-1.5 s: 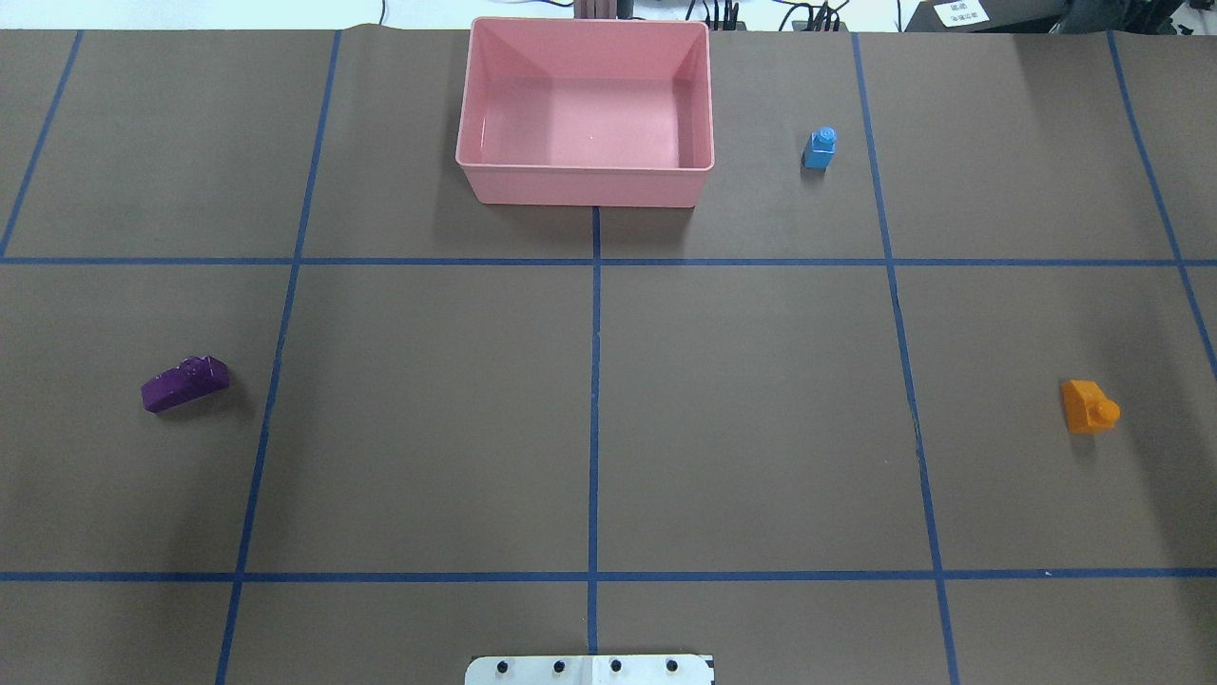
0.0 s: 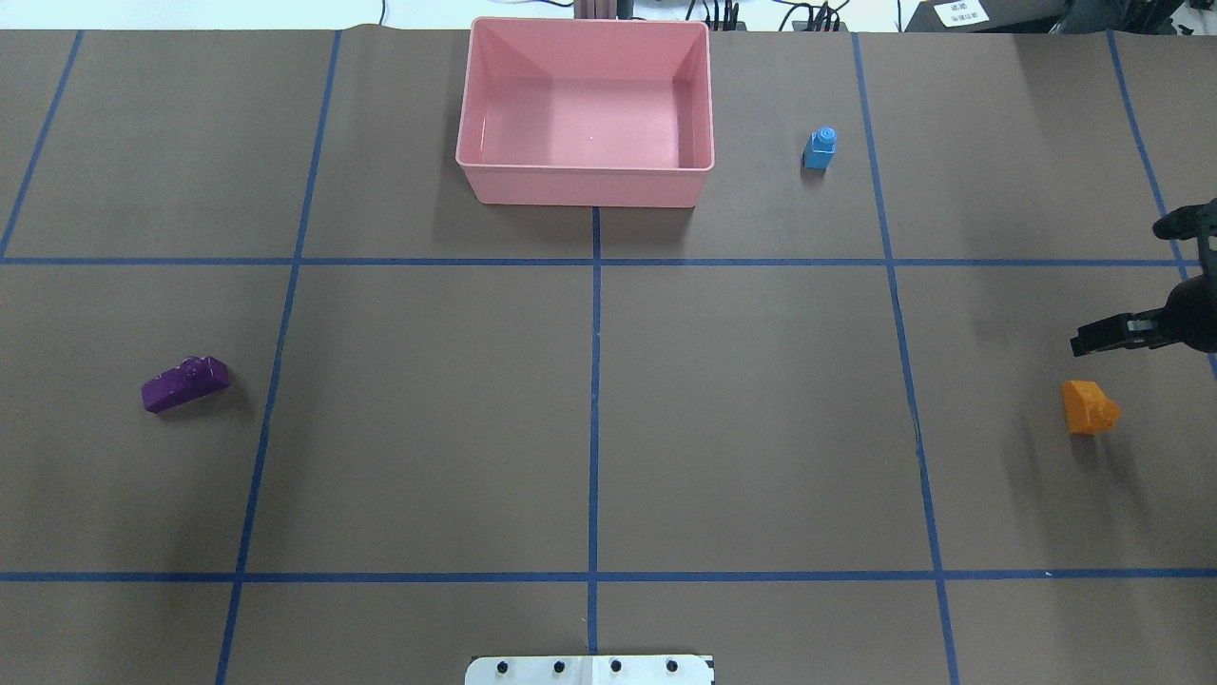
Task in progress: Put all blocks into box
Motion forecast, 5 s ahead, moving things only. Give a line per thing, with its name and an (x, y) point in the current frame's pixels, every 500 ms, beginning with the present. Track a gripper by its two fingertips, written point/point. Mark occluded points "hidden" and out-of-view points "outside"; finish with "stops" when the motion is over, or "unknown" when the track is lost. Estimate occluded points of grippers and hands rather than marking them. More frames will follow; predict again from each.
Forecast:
orange block: (1090, 405) (1090, 405) (1090, 405) (1067, 373) (982, 252) (799, 112) (703, 104) (632, 129) stops
robot's left gripper: outside outside outside outside outside outside outside outside outside (51, 292)/(92, 334) (135, 343)/(171, 393)
robot's right gripper: (1079, 348)/(1148, 340) (1056, 387)/(1123, 381) (1072, 400)/(1100, 397) (1061, 379)/(1086, 376) (970, 247)/(993, 247) (784, 94)/(809, 99) (661, 29)/(686, 35) (621, 52)/(663, 60) (623, 52)/(693, 65) (672, 74)/(750, 84) (754, 94)/(837, 102)

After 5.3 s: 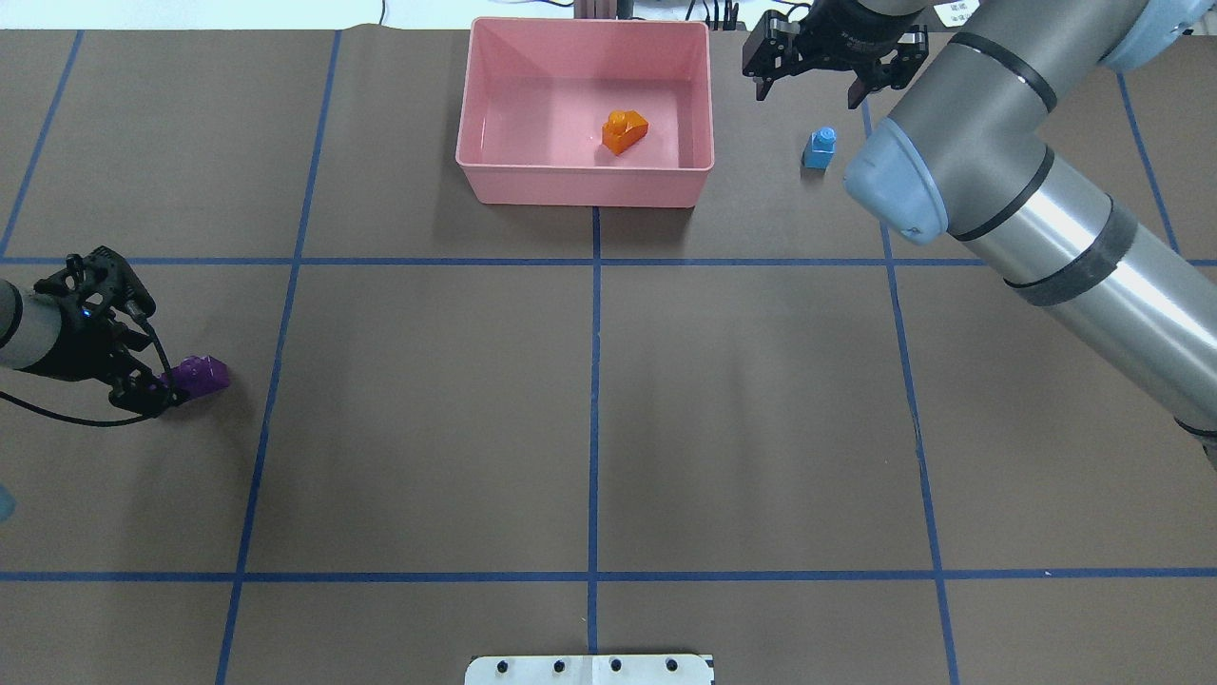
purple block: (184, 384) (184, 384) (218, 355) (255, 322) (353, 216) (483, 78) (530, 108) (524, 119) (517, 129) stops
small blue block: (820, 148) (820, 148) (820, 148) (820, 148) (820, 148) (820, 148) (820, 148) (820, 148) (819, 145) (807, 101) (751, 58)
robot's left gripper: (149, 348)/(183, 399) (157, 355)/(189, 403) (175, 372)/(188, 391) (198, 351)/(215, 365) (337, 217)/(359, 216) (467, 53)/(490, 40) (492, 41)/(533, 25) (485, 64)/(552, 40) (482, 69)/(547, 46) (480, 71)/(546, 48) (399, 117)/(462, 100)
robot's right gripper: (763, 95)/(847, 102) (764, 97)/(847, 104) (762, 97)/(845, 104) (770, 93)/(853, 100) (806, 83)/(887, 85) (825, 64)/(895, 66) (828, 79)/(894, 81) (806, 121)/(871, 121) (795, 155)/(853, 153) (806, 146)/(828, 146) (749, 37)/(772, 46)

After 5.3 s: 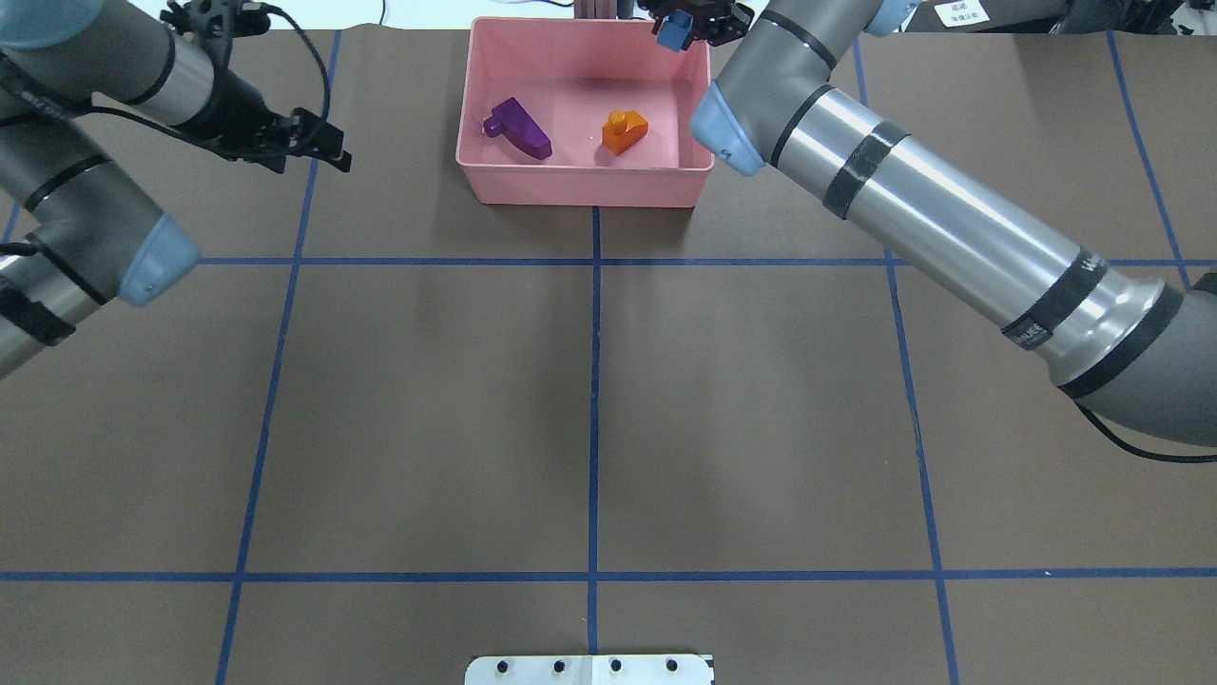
small blue block: (675, 29) hidden (652, 152) stops
long blue block: hidden hidden hidden hidden hidden hidden hidden hidden hidden (312, 387) (433, 221)
robot's left gripper: (284, 169)/(345, 168) (180, 271)/(239, 283) (66, 460)/(124, 494) (3, 606)/(55, 654) outside outside outside outside (180, 568)/(204, 579) (300, 369)/(327, 373) (419, 173)/(449, 171)
robot's right gripper: (662, 30)/(687, 43) (630, 56)/(704, 74) (721, 113)/(805, 125) (843, 181)/(931, 187) (869, 196)/(958, 200) (868, 195)/(957, 199) (867, 194)/(956, 199) (873, 194)/(961, 197) (919, 202)/(1007, 197) (1027, 226)/(1117, 210) (1156, 256)/outside

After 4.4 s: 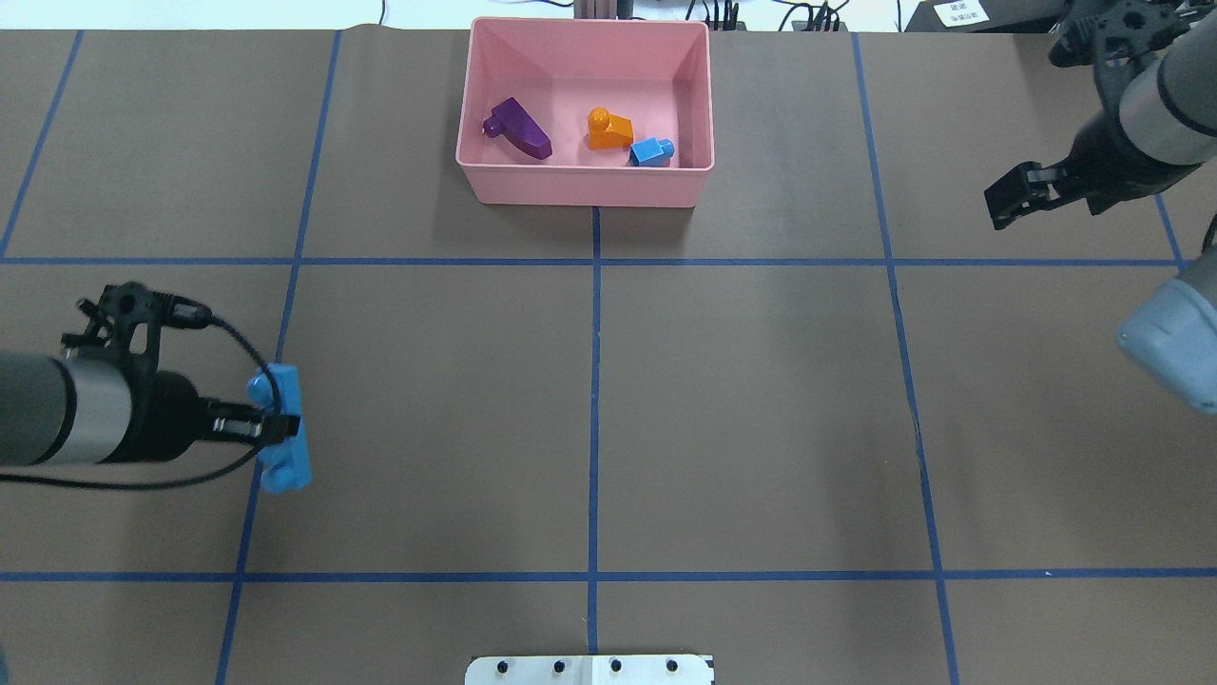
orange block: (608, 129) (608, 129) (608, 129) (608, 129) (637, 124) stops
long blue block: (281, 428) (403, 262) (518, 112) (566, 129) (597, 133) stops
robot's left gripper: (271, 420)/(297, 425) (388, 216)/(417, 215) (495, 79)/(524, 74) (514, 53)/(566, 39) (495, 85)/(568, 64) (469, 106)/(542, 85) (466, 114)/(539, 93) (474, 117)/(548, 96) stops
robot's right gripper: (994, 222)/(1083, 208) (1130, 244)/outside (1206, 306)/outside outside outside outside outside outside outside outside outside

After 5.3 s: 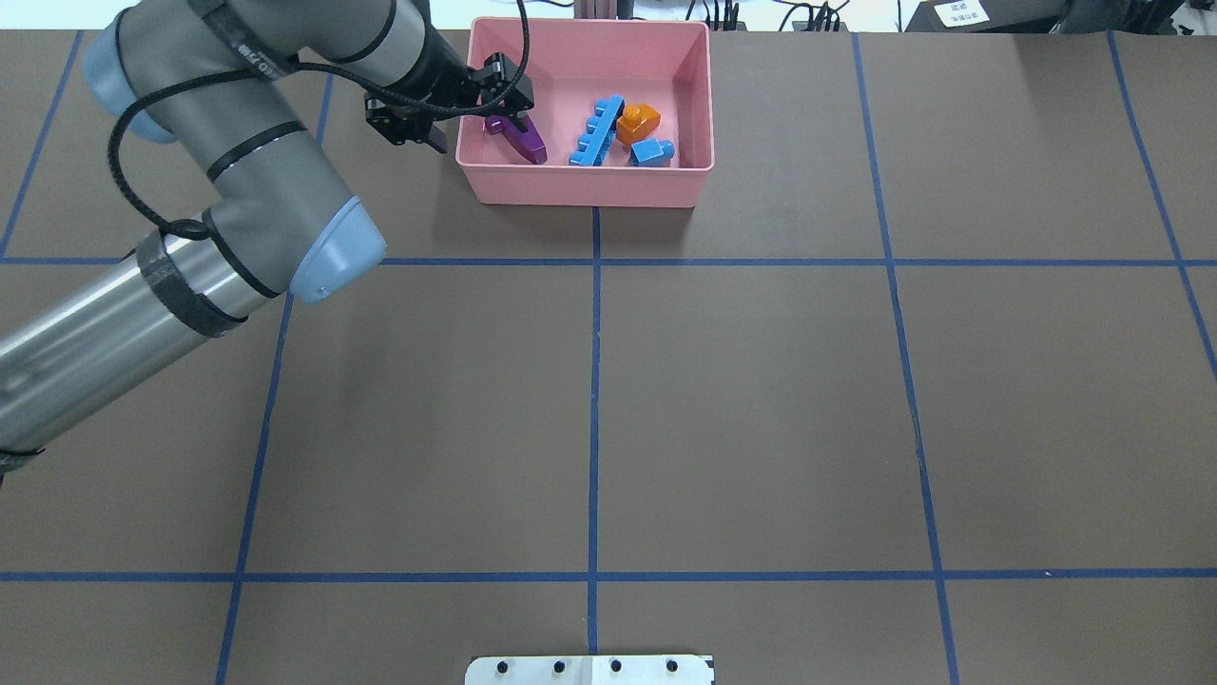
green block: hidden hidden hidden (925, 111) (807, 119) (689, 128) (666, 129) stops
robot's left gripper: (445, 146)/(518, 127) (371, 182)/(447, 180) (309, 185)/(385, 192) (238, 165)/(311, 182) (199, 154)/(269, 177) (192, 160)/(262, 183) (94, 223)/(165, 244) outside outside outside outside
robot's right gripper: outside outside (1189, 169)/(1215, 168) (868, 84)/(896, 87) (692, 59)/(718, 64) (645, 57)/(710, 72) (760, 51)/(832, 60) (1014, 99)/(1085, 100) (1209, 175)/outside outside outside

